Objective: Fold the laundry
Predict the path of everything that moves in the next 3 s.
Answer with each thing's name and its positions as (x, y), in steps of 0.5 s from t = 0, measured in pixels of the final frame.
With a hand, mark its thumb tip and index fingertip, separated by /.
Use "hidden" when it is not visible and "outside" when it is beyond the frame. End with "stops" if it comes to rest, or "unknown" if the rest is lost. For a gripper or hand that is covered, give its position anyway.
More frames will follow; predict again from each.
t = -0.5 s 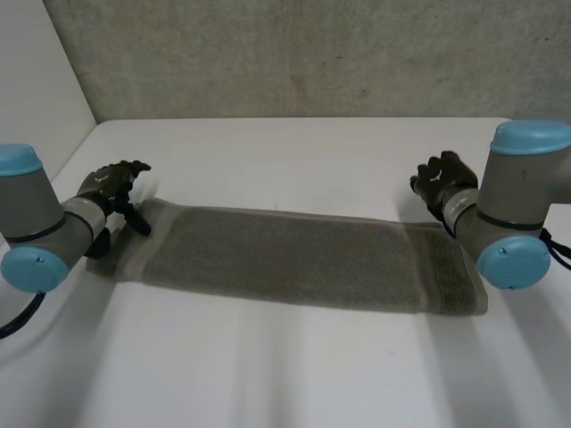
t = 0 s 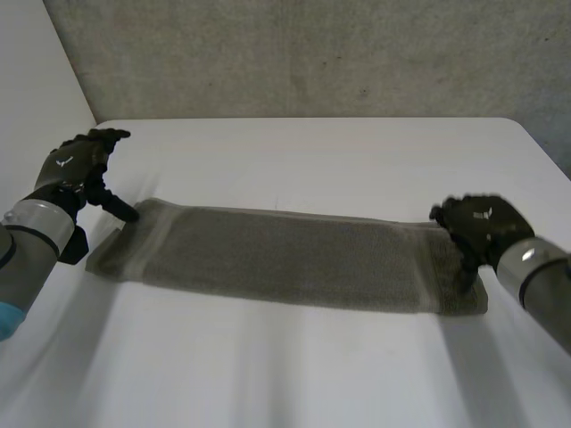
gray towel: (293, 259) (308, 257) (324, 256) (320, 263) (313, 267) (303, 267) (289, 269)
left robot hand: (136, 218)/(128, 134) (137, 218)/(129, 134) (138, 218)/(130, 134) (143, 223)/(136, 139) (181, 245)/(184, 160) (196, 242)/(207, 154) (201, 198)/(204, 104)
right robot hand: (462, 289)/(433, 214) (387, 261)/(364, 209) (311, 232)/(294, 204) (259, 246)/(239, 215) (368, 302)/(342, 239) (362, 254)/(341, 204) (287, 251)/(258, 202)

